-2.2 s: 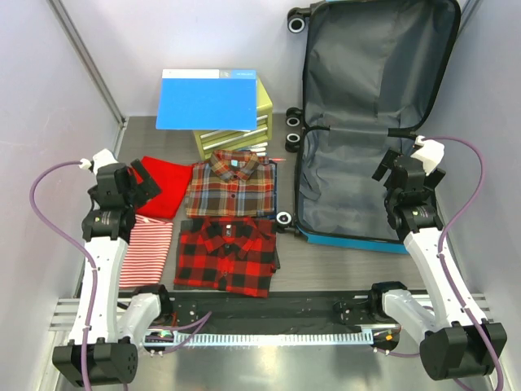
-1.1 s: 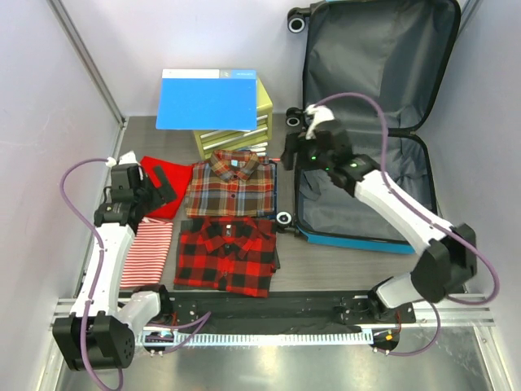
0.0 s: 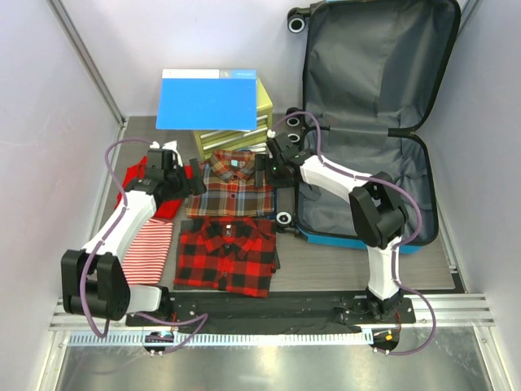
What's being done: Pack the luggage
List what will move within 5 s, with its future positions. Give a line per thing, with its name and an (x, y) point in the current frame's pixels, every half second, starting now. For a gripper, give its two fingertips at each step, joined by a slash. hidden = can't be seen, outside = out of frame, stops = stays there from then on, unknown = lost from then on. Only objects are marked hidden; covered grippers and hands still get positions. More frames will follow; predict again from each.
brown plaid shirt: (231, 186) (231, 186) (230, 186) (230, 186) (230, 185) (225, 184) (227, 180) (261, 171) (292, 166) (311, 165) (324, 173)
robot's right gripper: (255, 187)/(275, 187) (258, 189)/(271, 189) (253, 186)/(266, 187) (254, 188)/(268, 188) (261, 189)/(261, 189) (244, 176)/(244, 176) (247, 166)/(247, 166) (287, 155)/(287, 155) (313, 146)/(313, 147) (350, 161)/(350, 161) (362, 185)/(363, 185)

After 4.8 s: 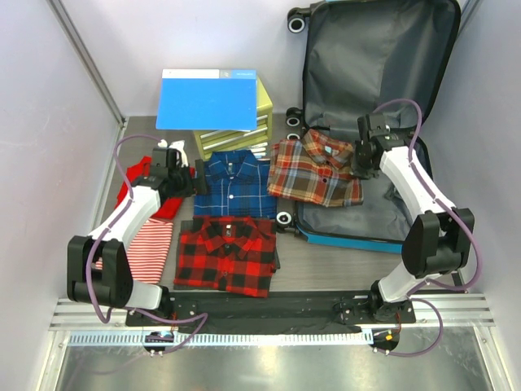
brown plaid shirt: (316, 169) (334, 177) (363, 184) (371, 185) (375, 186) (376, 187) (374, 185) (370, 182) stops
robot's right gripper: (357, 178)/(357, 178) (374, 182)/(374, 182) (401, 177)/(402, 178) (414, 176)/(414, 176) (402, 176)/(425, 183) (397, 159)/(422, 170) (373, 197)/(395, 207) (372, 189)/(388, 205) (374, 171)/(391, 188) (268, 163)/(290, 164) (257, 183)/(278, 182)

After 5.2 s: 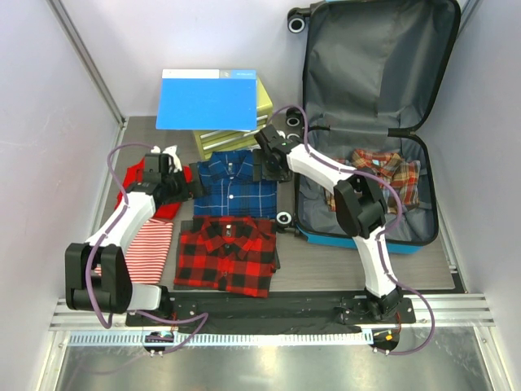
blue plaid shirt: (235, 185) (235, 185) (234, 185) (234, 184) (258, 178) (283, 172) (305, 169) (320, 172) (332, 177) (343, 185) (345, 186)
robot's right gripper: (258, 183)/(279, 182) (258, 189)/(278, 188) (262, 189)/(263, 189) (263, 184)/(263, 184) (270, 171)/(271, 171) (304, 160)/(305, 160) (336, 163)/(337, 163) (356, 173)/(356, 174) (369, 180)/(370, 180) (374, 184)/(375, 184) (370, 182)/(383, 184)

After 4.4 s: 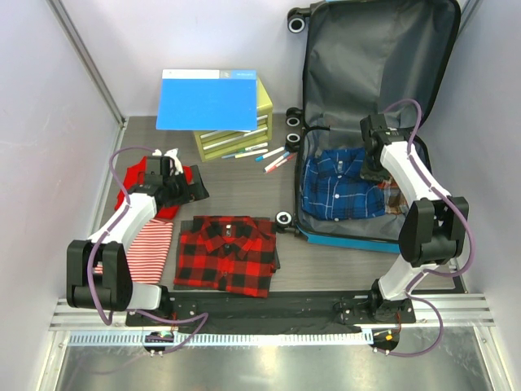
red and black checked shirt: (225, 256) (225, 256) (225, 256) (225, 256) (225, 256) (226, 250) (226, 241) (223, 218) (224, 207) stops
dark grey pinstriped shirt: (227, 255) (227, 255) (227, 255) (227, 255) (227, 255) (227, 249) (228, 241) (224, 218) (225, 208) stops
robot's left gripper: (183, 201)/(207, 194) (183, 201)/(208, 194) (183, 201)/(207, 194) (183, 202)/(207, 195) (179, 209)/(203, 202) (183, 230)/(207, 220) (190, 225)/(213, 212) (193, 198)/(215, 186) (190, 189)/(213, 178) (182, 186)/(207, 177) (181, 199)/(206, 191)
robot's right gripper: (374, 184)/(375, 184) (374, 185)/(375, 185) (372, 154)/(399, 160) (290, 165)/(315, 165) (249, 215)/(271, 209) (236, 254)/(254, 243) (235, 240)/(255, 231) (231, 213)/(251, 207) (237, 196)/(259, 192) (257, 206)/(275, 204) (253, 209)/(267, 208)

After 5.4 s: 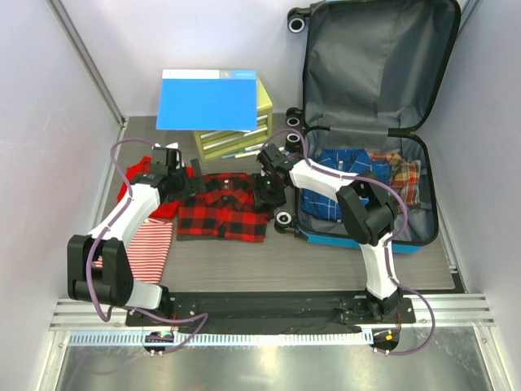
red and black checked shirt: (224, 207) (224, 207) (233, 204) (254, 197) (283, 190) (314, 187) (338, 187) (352, 191) (367, 195) (374, 199) (377, 200)
robot's right gripper: (254, 210)/(268, 209) (261, 208)/(261, 208) (258, 190)/(258, 190) (285, 178)/(285, 178) (311, 177)/(311, 177) (353, 180)/(353, 180) (390, 176)/(390, 176) (413, 173)/(413, 173) (416, 193)/(416, 193) (420, 198)/(423, 199) (397, 161)/(421, 169)

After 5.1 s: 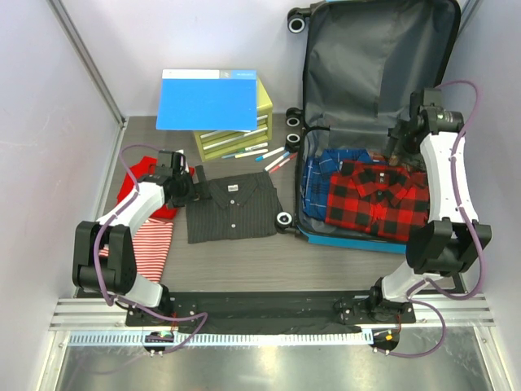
dark grey pinstriped shirt: (233, 209) (233, 209) (233, 209) (233, 209) (233, 209) (233, 208) (238, 207) (243, 205) (266, 195) (305, 171) (314, 175)
robot's right gripper: (389, 162)/(412, 171) (371, 195)/(392, 203) (297, 148)/(319, 150) (255, 185)/(275, 183) (262, 191)/(280, 188) (263, 197)/(276, 195) (262, 199)/(263, 199) (257, 190)/(257, 190) (291, 171)/(291, 171) (338, 155)/(339, 155) (362, 172)/(363, 172)

